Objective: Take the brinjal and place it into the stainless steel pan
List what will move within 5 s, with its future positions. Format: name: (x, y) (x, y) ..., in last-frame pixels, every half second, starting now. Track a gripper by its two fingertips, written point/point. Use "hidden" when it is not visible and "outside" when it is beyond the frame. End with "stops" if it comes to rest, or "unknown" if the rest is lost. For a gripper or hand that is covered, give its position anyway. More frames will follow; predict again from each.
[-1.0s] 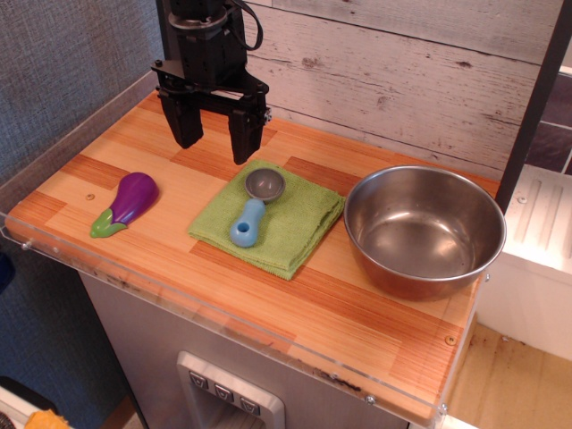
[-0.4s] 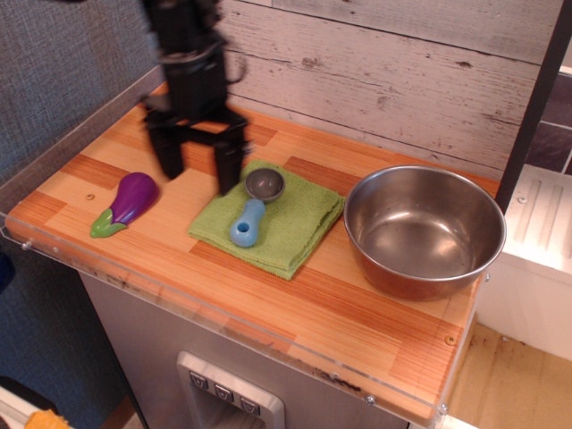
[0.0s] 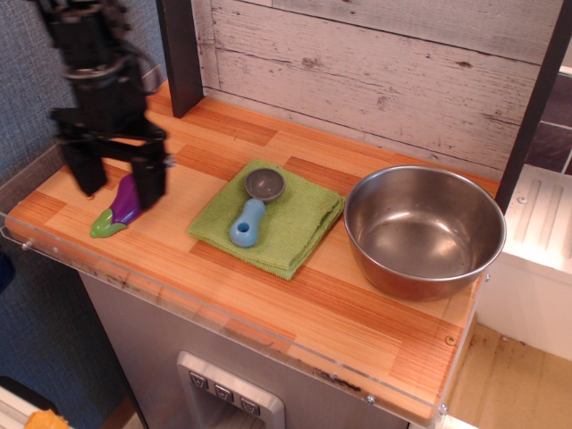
purple toy eggplant: (128, 204) (128, 204) (126, 199) (121, 187) (116, 175) (187, 161) (309, 146) (443, 195) (432, 208) (421, 240) (419, 246)
black robot gripper: (93, 190)/(148, 206) (71, 208)/(125, 226) (76, 212)/(125, 229) (81, 200)/(122, 214) (86, 189)/(119, 199) (160, 176)/(190, 185) (281, 162)/(311, 173) (412, 206)/(446, 231) (399, 222)/(433, 242) (375, 208)/(429, 241) (314, 187)/(374, 215)

